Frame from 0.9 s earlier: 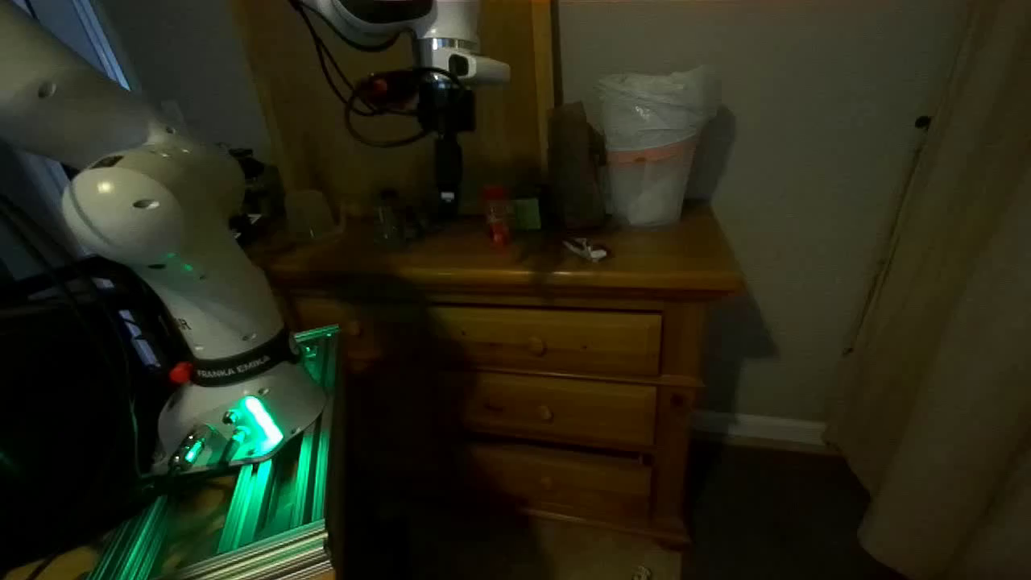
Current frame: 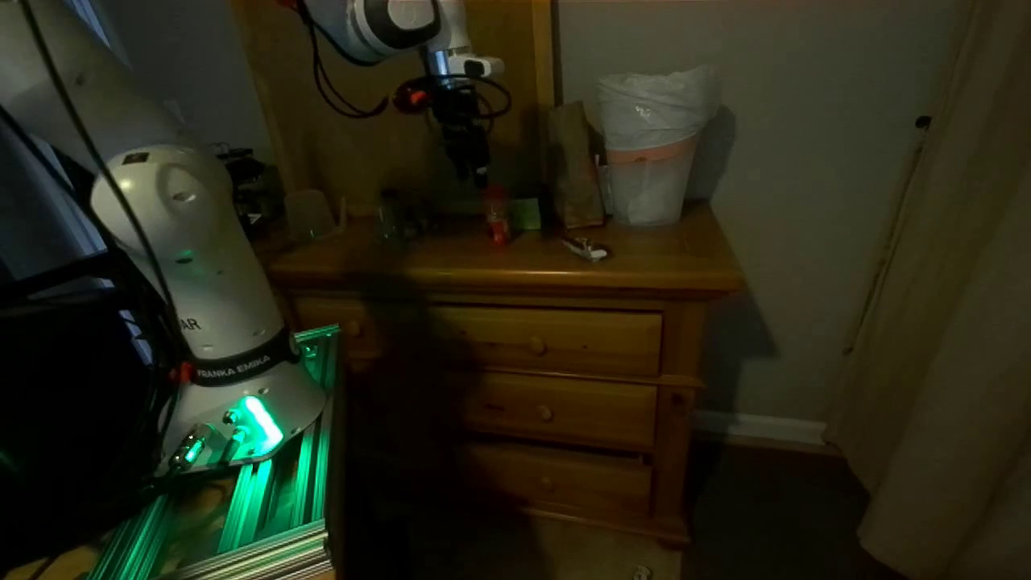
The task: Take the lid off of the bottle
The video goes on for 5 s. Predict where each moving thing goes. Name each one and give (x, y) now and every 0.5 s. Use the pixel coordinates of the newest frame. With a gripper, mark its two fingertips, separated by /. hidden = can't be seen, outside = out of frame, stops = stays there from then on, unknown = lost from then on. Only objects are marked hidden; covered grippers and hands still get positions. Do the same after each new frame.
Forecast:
gripper: (483, 187)/(466, 181) (504, 181)/(477, 174) (514, 190)/(484, 182) (509, 189)/(478, 181) (505, 195)/(475, 186) (504, 198)/(485, 194) (510, 194)/(488, 191) (510, 194)/(490, 191) (513, 188)/(492, 186) (514, 183)/(494, 181) (519, 173)/(499, 173)

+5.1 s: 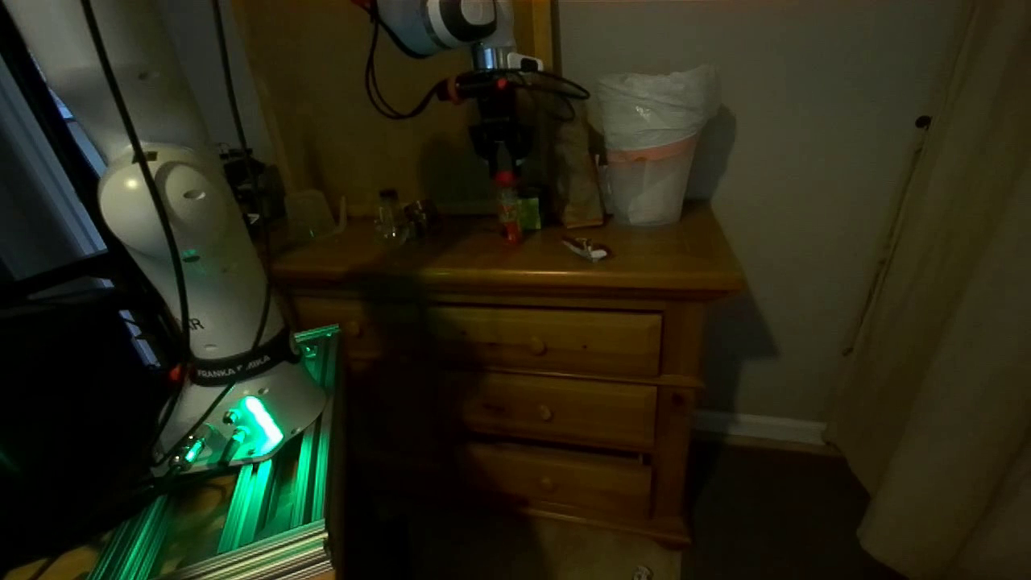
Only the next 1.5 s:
spice bottle with red lid: (509, 208) (511, 221) (514, 234) (515, 245)
gripper: (518, 177)/(497, 177) (509, 223)/(489, 222) (520, 240)/(500, 238) (531, 239)/(499, 237)

